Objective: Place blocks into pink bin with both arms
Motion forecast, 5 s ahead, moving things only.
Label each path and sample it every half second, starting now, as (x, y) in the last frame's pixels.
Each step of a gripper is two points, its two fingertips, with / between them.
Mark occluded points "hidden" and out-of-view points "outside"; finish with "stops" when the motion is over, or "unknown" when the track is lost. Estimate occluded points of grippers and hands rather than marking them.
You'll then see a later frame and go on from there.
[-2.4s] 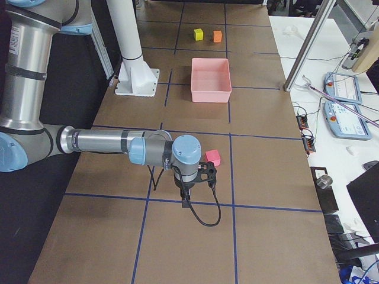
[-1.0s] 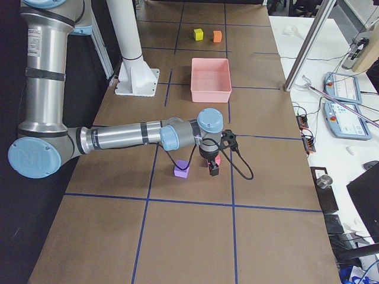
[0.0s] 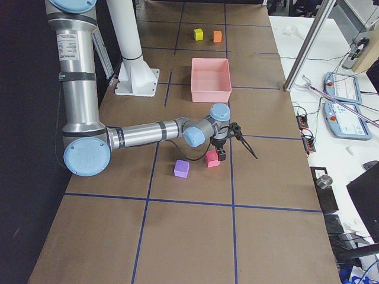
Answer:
red block: (213, 158) (213, 158) (213, 158) (212, 133) (211, 92) (208, 85) (204, 84) stops
robot's left gripper: outside outside outside outside outside outside/(221, 1) (225, 11)/(222, 15) (221, 22)/(221, 27) (218, 27)/(219, 32) (215, 32)/(216, 38) (216, 35)/(217, 41)
robot's right gripper: (214, 146)/(219, 160) (211, 152)/(217, 166) (210, 152)/(215, 164) (213, 130)/(216, 139) (213, 89)/(213, 96) (206, 70)/(204, 77) (204, 66)/(201, 75) (208, 66)/(207, 76) (217, 72)/(217, 83) (218, 77)/(220, 88) (218, 79)/(221, 90)

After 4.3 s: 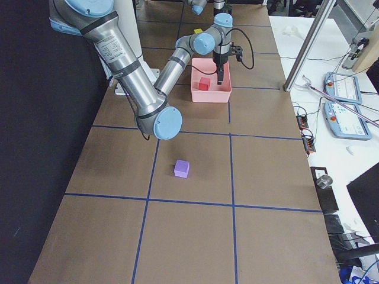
orange block: hidden hidden hidden hidden (227, 38) (220, 52) (212, 69) (210, 72) stops
robot's left gripper: (216, 30)/(217, 35) (215, 35)/(216, 40) (217, 37)/(217, 41) (222, 35)/(223, 39) (224, 40)/(226, 44) (215, 53)/(217, 58) (213, 53)/(215, 60) stops
robot's right gripper: (218, 75)/(220, 86) (218, 79)/(221, 90) (218, 81)/(221, 92) (217, 92)/(221, 103) (212, 115)/(218, 128) (195, 142)/(201, 157) (189, 154)/(191, 171) (190, 155)/(189, 171) (186, 156)/(185, 171) (181, 162)/(180, 177) (181, 164)/(180, 177)

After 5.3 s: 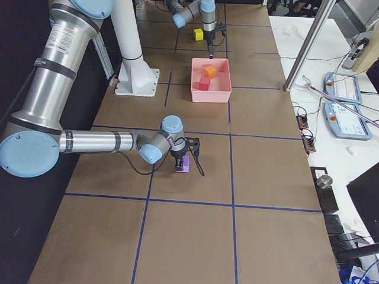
purple block: (182, 164) (193, 134) (204, 105) (206, 89) (208, 79) (207, 84) (207, 88) stops
robot's left gripper: (210, 52)/(212, 60) (211, 38)/(209, 46) (210, 22)/(206, 29) (206, 17)/(202, 24) (202, 18)/(200, 24) (201, 22)/(202, 27) (198, 27)/(201, 31) (197, 29)/(200, 34) (196, 34)/(198, 39) (195, 37)/(196, 41) (196, 37)/(197, 40)
robot's right gripper: (182, 161)/(181, 170) (189, 137)/(189, 146) (203, 101)/(203, 109) (208, 75)/(206, 82) (209, 69)/(207, 77) (210, 68)/(207, 77) (210, 69)/(208, 78) (209, 70)/(207, 80) (209, 73)/(207, 82) stops

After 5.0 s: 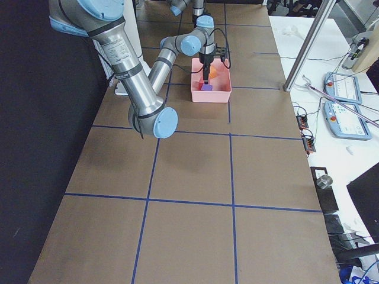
yellow block: hidden hidden hidden (223, 56) (218, 80) (217, 83) stops
robot's left gripper: (196, 37)/(197, 40) (204, 42)/(205, 45) (213, 45)/(214, 49) (219, 56)/(221, 61) (217, 53)/(219, 61) (221, 35)/(219, 43) (227, 10)/(223, 16) outside/(213, 2) outside outside/(210, 1) outside
robot's right gripper: (208, 74)/(206, 84) (211, 84)/(213, 95) (216, 107)/(221, 120) (210, 132)/(217, 148) (198, 150)/(205, 168) (183, 163)/(188, 182) (181, 166)/(184, 186) stops

